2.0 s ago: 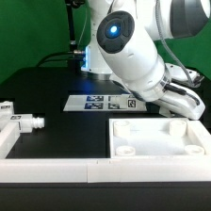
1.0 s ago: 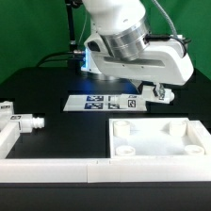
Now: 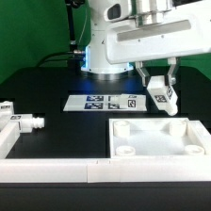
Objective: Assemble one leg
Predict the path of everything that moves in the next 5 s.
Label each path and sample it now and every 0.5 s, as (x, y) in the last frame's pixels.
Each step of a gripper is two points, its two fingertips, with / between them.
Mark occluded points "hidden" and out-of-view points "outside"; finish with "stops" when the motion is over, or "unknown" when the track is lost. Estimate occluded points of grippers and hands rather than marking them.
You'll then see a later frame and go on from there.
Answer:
white table leg with marker tags: (163, 95) (184, 94) (192, 90) (191, 90) (197, 106) (198, 117) (198, 123) (199, 129) (196, 131) (193, 131) (193, 131)
gripper: (152, 85)/(166, 84) (182, 78)/(200, 75) (177, 77)/(195, 75) (181, 72)/(200, 70) (192, 91)/outside (190, 97)/(209, 97) (194, 105)/outside (192, 112)/(209, 113) (189, 113)/(207, 114) (178, 114)/outside (176, 105)/outside

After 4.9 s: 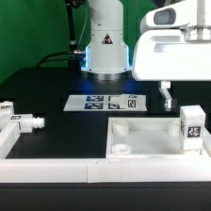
white table leg with marker tags: (193, 131) (193, 131) (192, 131) (193, 131) (194, 131) (196, 130) stops
gripper: (176, 108)/outside (171, 108)/outside (173, 120)/outside (183, 120)/(202, 123) (187, 119)/(200, 125) (196, 118)/(201, 124) (186, 113)/outside (180, 114)/outside (177, 121)/outside (188, 122)/(206, 126) (193, 120)/(201, 127)

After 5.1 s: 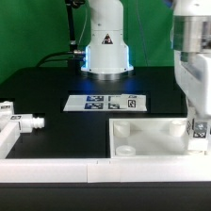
white table leg with marker tags: (198, 131) (196, 131) (196, 132) (196, 132) (195, 132) (196, 132) (196, 132) (196, 133) (196, 133) (196, 133) (194, 134)
gripper: (195, 122)/(200, 128) (197, 117)/(205, 129) (181, 119)/outside (177, 122)/outside (189, 123)/(205, 127) (195, 123)/(200, 129) (197, 123)/(198, 130) (185, 123)/outside (185, 123)/outside (193, 125)/(208, 130) (199, 126)/(202, 134)

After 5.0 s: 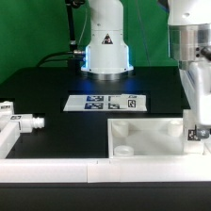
gripper: (199, 126)/(202, 134) (195, 127)/(205, 136) (185, 127)/outside (182, 127)/outside (187, 128)/(205, 132) (188, 125)/(193, 132) (188, 122)/(197, 136) (183, 124)/outside (178, 131)/outside (188, 131)/(206, 134) (188, 129)/(199, 136)

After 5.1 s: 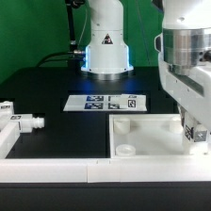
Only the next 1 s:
gripper: (190, 129)/(197, 136) (194, 128)/(194, 136) (195, 123)/(194, 141)

